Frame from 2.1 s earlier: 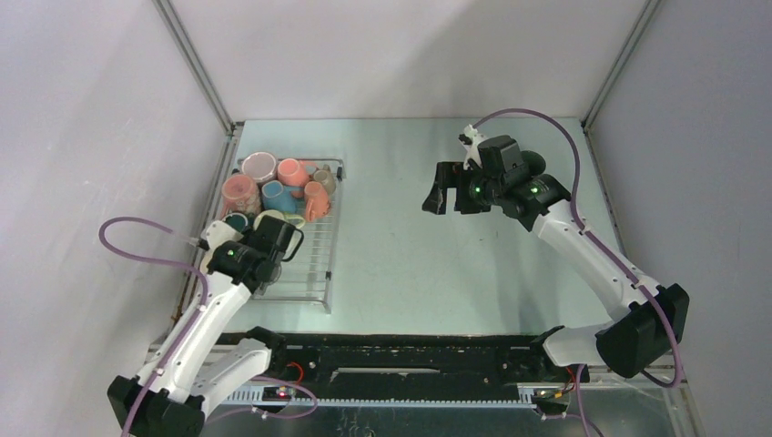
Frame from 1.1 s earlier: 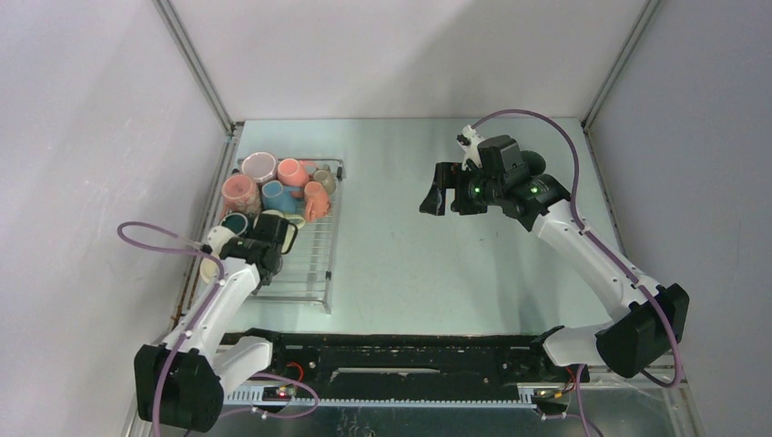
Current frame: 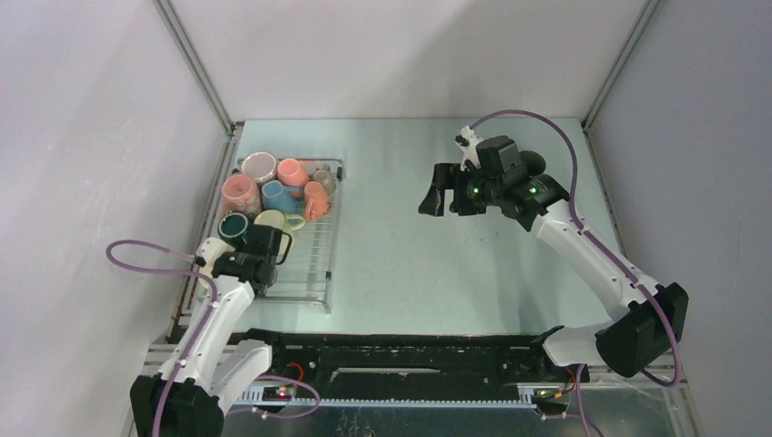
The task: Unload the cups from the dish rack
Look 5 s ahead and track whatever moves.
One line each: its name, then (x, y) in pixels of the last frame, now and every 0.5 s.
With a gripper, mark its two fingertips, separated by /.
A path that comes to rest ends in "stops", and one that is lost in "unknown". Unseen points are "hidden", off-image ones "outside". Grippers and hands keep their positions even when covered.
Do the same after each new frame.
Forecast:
cream mug: (216, 267) (213, 263) (209, 254) (214, 231) (239, 189) (283, 161) (334, 153) (374, 160) (394, 165) (403, 162) (415, 165)
robot's left gripper: (248, 286)/(251, 281) (244, 280)/(246, 275) (239, 273)/(242, 269) (239, 255)/(242, 250) (254, 213)/(259, 209) (292, 187)/(297, 184) (339, 170)/(344, 167) (379, 181)/(382, 177) (400, 181)/(402, 177) (411, 178)/(413, 174) (413, 184)/(415, 174)
robot's right gripper: (420, 209)/(448, 208) (420, 209)/(448, 208) (420, 209)/(448, 207) (418, 209)/(446, 207) (417, 206)/(445, 206) (423, 194)/(450, 199) (423, 180)/(441, 195) (411, 161)/(421, 174) (407, 159)/(413, 170) (410, 153)/(412, 160) (408, 157)/(408, 157)

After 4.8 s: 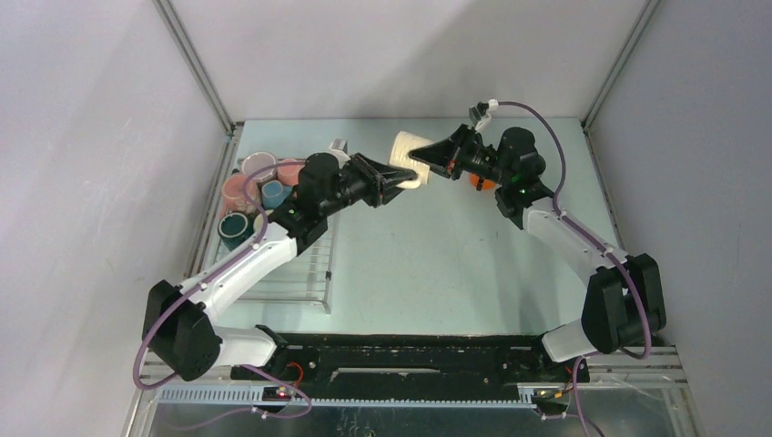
cream mug: (410, 159) (425, 177) (447, 167) (448, 165) (448, 169) (450, 172) (448, 172) stops
robot's left gripper: (414, 179)/(415, 174) (409, 212)/(422, 190) (379, 226)/(403, 217) (362, 225)/(388, 223) (359, 232)/(387, 229) (359, 233)/(388, 230) (358, 232)/(387, 230) (337, 221)/(369, 215) (292, 217)/(327, 202) (295, 195)/(328, 188) (302, 206)/(329, 202)
robot's right gripper: (410, 156)/(410, 156) (412, 174)/(412, 174) (436, 145)/(436, 145) (437, 161)/(437, 160) (439, 169)/(439, 169) (438, 172)/(440, 171) (429, 172)/(445, 165) (416, 154)/(445, 142) (414, 158)/(449, 152) (424, 185)/(458, 184) (424, 195)/(456, 193)

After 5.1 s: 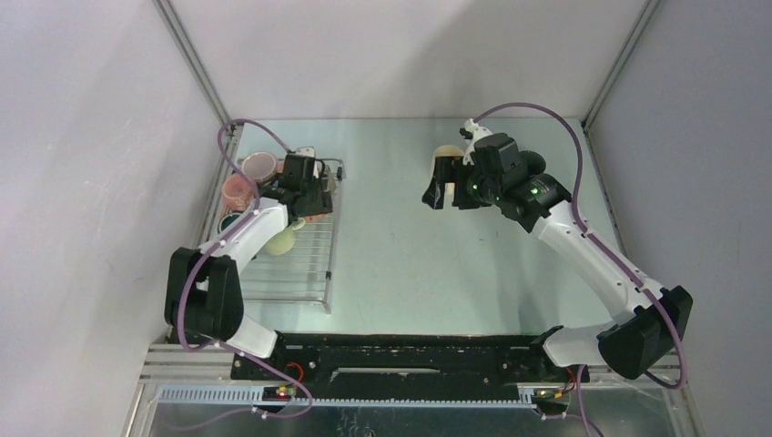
small salmon mug: (316, 200) (316, 200) hidden hidden hidden hidden (394, 173) (405, 172) (417, 171) (428, 176) (484, 180)
robot's left gripper: (306, 208)/(328, 205) (315, 212)/(330, 210) (316, 219)/(323, 218) (318, 220)/(320, 220) (322, 212)/(324, 212) (362, 206)/(364, 206) (402, 198)/(403, 198) (429, 200)/(430, 200) (437, 196)/(438, 196) (424, 206)/(437, 205) (389, 223)/(413, 228)
robot's right gripper: (424, 198)/(457, 196) (424, 200)/(455, 199) (424, 201)/(455, 200) (423, 202)/(454, 201) (420, 200)/(452, 200) (409, 194)/(435, 196) (416, 188)/(431, 193) (422, 178)/(428, 179) (426, 176)/(426, 176) (428, 182)/(428, 182) (479, 171)/(479, 171)

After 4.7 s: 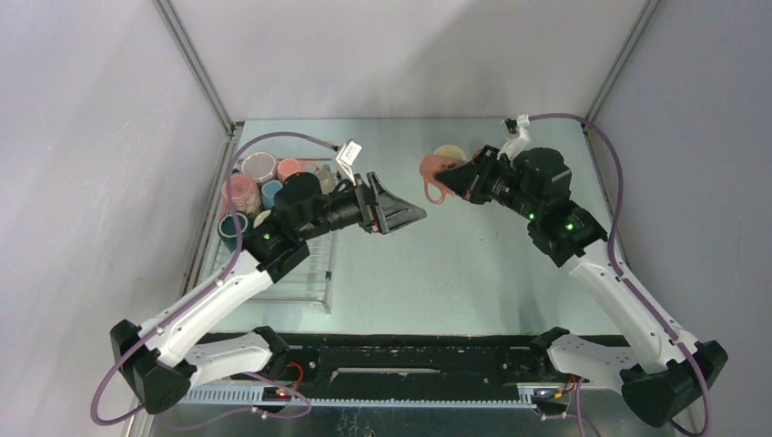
small salmon mug: (439, 174) (525, 185) (554, 175) (566, 170) (566, 174) (562, 179) stops
robot's left gripper: (409, 209)/(425, 212) (382, 227)/(407, 235) (380, 230)/(406, 241) (380, 233)/(405, 246) (380, 233)/(404, 246) (380, 233)/(405, 246) (380, 233)/(404, 246) (379, 226)/(405, 239) (361, 211)/(393, 219) (302, 215)/(339, 204) (238, 250)/(267, 224)
robot's right gripper: (440, 175)/(441, 175) (514, 181)/(514, 181) (550, 169)/(550, 170) (561, 168)/(562, 169) (558, 174)/(559, 175) (556, 176)/(560, 178) (553, 170)/(563, 177) (554, 154)/(572, 165) (546, 140)/(578, 158) (487, 183)/(520, 194) (449, 204)/(481, 208)

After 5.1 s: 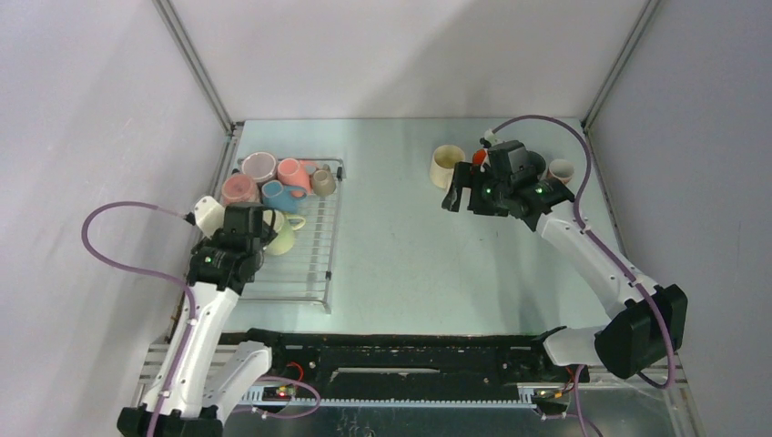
dark teal mug: hidden hidden hidden hidden hidden hidden hidden hidden (350, 171) (385, 161) (403, 155)
robot's left gripper: (230, 259)/(258, 232) (231, 252)/(247, 234) (244, 255)/(255, 245) (249, 252)/(253, 248) (245, 249)/(248, 247) (242, 254)/(245, 252) (238, 233)/(241, 231) (283, 205)/(287, 204) (353, 195)/(357, 194) (394, 184)/(397, 183) (412, 182)/(414, 180)
robot's right gripper: (444, 205)/(476, 208) (440, 208)/(471, 210) (437, 208)/(468, 210) (436, 209)/(467, 211) (434, 209)/(465, 211) (432, 211)/(463, 212) (430, 209)/(460, 211) (423, 204)/(451, 208) (414, 185)/(435, 194) (406, 158)/(418, 169) (401, 150)/(406, 157)

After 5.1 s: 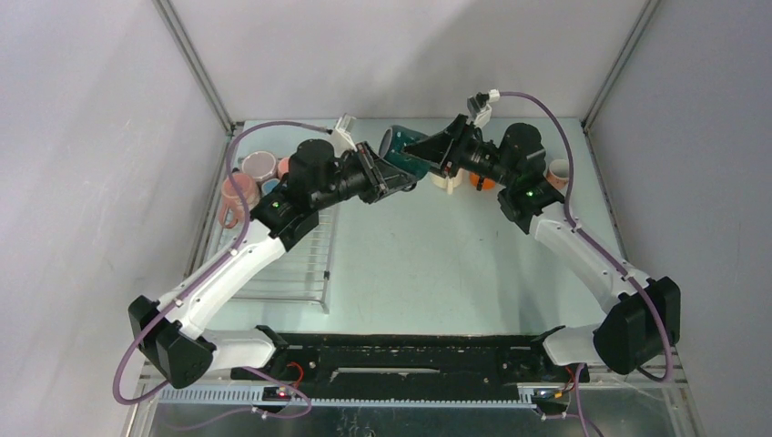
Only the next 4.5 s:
dark teal mug: (407, 153) (412, 152) (417, 168) (429, 173) (429, 187) (427, 194) stops
robot's left gripper: (414, 180)/(416, 179) (415, 185)/(422, 176) (385, 201)/(408, 192) (351, 210)/(383, 208) (331, 207)/(365, 205) (326, 208)/(361, 206) (319, 207)/(354, 203) (290, 215)/(326, 201) (280, 233)/(308, 207) (302, 232)/(317, 201)
robot's right gripper: (402, 150)/(404, 155) (398, 150)/(398, 151) (408, 161)/(409, 162) (416, 171)/(419, 171) (416, 186)/(418, 185) (416, 202)/(418, 201) (411, 203)/(419, 200) (396, 196)/(425, 186) (405, 180)/(439, 173) (429, 203)/(464, 198)

